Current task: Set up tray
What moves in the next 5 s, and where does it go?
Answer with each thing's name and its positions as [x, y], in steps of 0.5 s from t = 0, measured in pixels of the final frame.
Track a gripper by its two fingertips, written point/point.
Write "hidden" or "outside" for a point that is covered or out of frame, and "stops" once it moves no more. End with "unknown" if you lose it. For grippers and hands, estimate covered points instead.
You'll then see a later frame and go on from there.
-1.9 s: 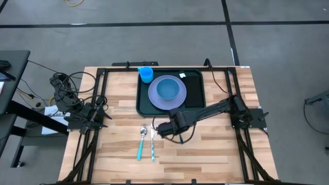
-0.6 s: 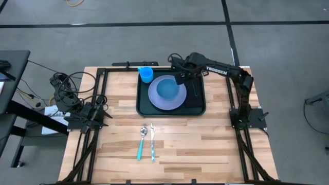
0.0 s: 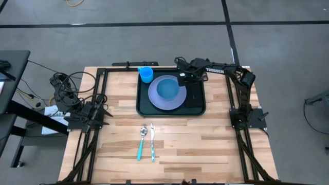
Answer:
robot's left gripper: [114, 117]/[111, 125] [114, 117]/[111, 124] [114, 117]/[111, 124] [114, 117]/[111, 124] [114, 117]/[111, 124] [114, 117]/[111, 124] [114, 117]/[111, 124] [114, 117]/[111, 124] [116, 115]/[113, 122] [125, 124]/[124, 131] [129, 120]/[129, 128]
robot's right gripper: [191, 84]/[191, 84] [191, 89]/[191, 89] [191, 89]/[191, 89] [191, 89]/[191, 89] [191, 88]/[191, 88] [191, 88]/[191, 88] [190, 88]/[191, 88] [192, 87]/[193, 86] [189, 88]/[191, 88] [180, 101]/[182, 100] [177, 102]/[178, 101]

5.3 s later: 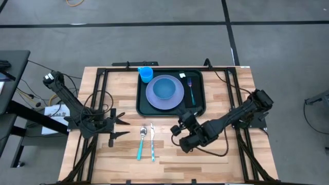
robot's left gripper: [131, 125]/[130, 132] [137, 132]/[138, 138] [139, 132]/[142, 137] [141, 133]/[145, 137] [140, 136]/[144, 139] stops
robot's right gripper: [177, 110]/[178, 108] [179, 127]/[180, 126] [196, 132]/[197, 131] [198, 140]/[199, 138] [200, 143]/[201, 141] stops

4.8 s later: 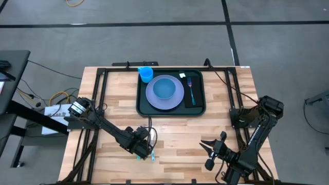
spoon with teal handle: [141, 143] [141, 143] [141, 143] [141, 143] [142, 143] [142, 143] hidden hidden [169, 120] [171, 110] [172, 104]
robot's left gripper: [140, 137]/[144, 141] [140, 137]/[145, 141] [141, 137]/[145, 141] [141, 137]/[145, 141] [141, 138]/[145, 142] [143, 140]/[145, 142] [143, 139]/[144, 140] [148, 139]/[149, 139] [166, 126]/[167, 126] [173, 105]/[174, 106] [174, 100]/[174, 100]
robot's right gripper: [200, 143]/[201, 141] [200, 143]/[201, 141] [200, 143]/[201, 141] [200, 143]/[201, 141] [200, 143]/[201, 141] [200, 143]/[201, 141] [200, 143]/[201, 141] [201, 140]/[202, 138] [211, 132]/[212, 130] [213, 138]/[213, 136] [224, 157]/[224, 155]

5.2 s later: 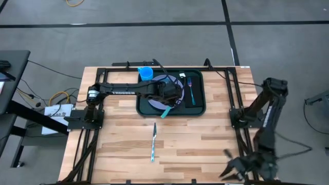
spoon with teal handle: [171, 104] [173, 104] [175, 93] [181, 89] [180, 97] [177, 112] [167, 122] [135, 108] [131, 108] [147, 117] [157, 121]
robot's left gripper: [174, 101]/[175, 101] [174, 100]/[175, 101] [174, 86]/[175, 87] [186, 86]/[187, 86] [180, 90]/[181, 90] [177, 100]/[177, 101] [170, 119]/[170, 119] [132, 96]/[132, 97] [148, 107]/[148, 108] [157, 121]/[156, 122] [163, 119]/[162, 120]
robot's right gripper: [221, 179]/[219, 177] [209, 180]/[207, 179] [230, 148]/[228, 146] [238, 137]/[236, 135] [221, 116]/[220, 114] [198, 115]/[199, 113] [187, 132]/[187, 130] [178, 134]/[179, 132] [173, 125]/[174, 123] [167, 119]/[167, 116] [162, 120]/[162, 116]

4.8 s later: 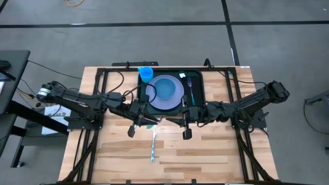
spoon with teal handle: [156, 122] [159, 119] [162, 115] [163, 114] [174, 107] [195, 94] [193, 91] [192, 88] [192, 86] [192, 85] [193, 83]
robot's left gripper: [159, 122]/[158, 123] [165, 118]/[165, 119] [165, 115]/[165, 116] [165, 115]/[165, 116] [165, 116]/[164, 118] [156, 109]/[156, 113] [147, 102]/[146, 106] stops
robot's right gripper: [166, 118]/[165, 115] [161, 120]/[161, 115] [161, 115]/[161, 112] [162, 113]/[162, 112] [173, 103]/[173, 103] [193, 91]/[193, 91] [189, 85]/[189, 85] [195, 80]/[195, 80] [191, 78]/[191, 78] [191, 79]/[191, 79] [193, 74]/[193, 74]

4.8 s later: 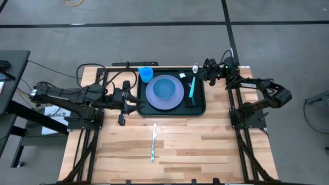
spoon with teal handle: [193, 81] [192, 86] [193, 90] [196, 84] [195, 87] [194, 90] [190, 91] [189, 96] [187, 108] [185, 112] [182, 113]
robot's left gripper: [146, 102]/[146, 106] [145, 102]/[145, 106] [145, 102]/[145, 106] [145, 103]/[145, 107] [145, 103]/[145, 106] [145, 103]/[145, 106] [145, 102]/[145, 106] [161, 110]/[161, 113] [175, 107]/[173, 111] [181, 108]/[177, 117] [183, 107]/[179, 117]
robot's right gripper: [193, 75]/[193, 75] [191, 80]/[191, 80] [191, 85]/[191, 85] [194, 78]/[194, 78] [197, 81]/[197, 81] [194, 85]/[194, 85] [187, 86]/[187, 86] [186, 93]/[186, 93] [186, 111]/[186, 111] [183, 111]/[183, 111] [180, 111]/[180, 111]

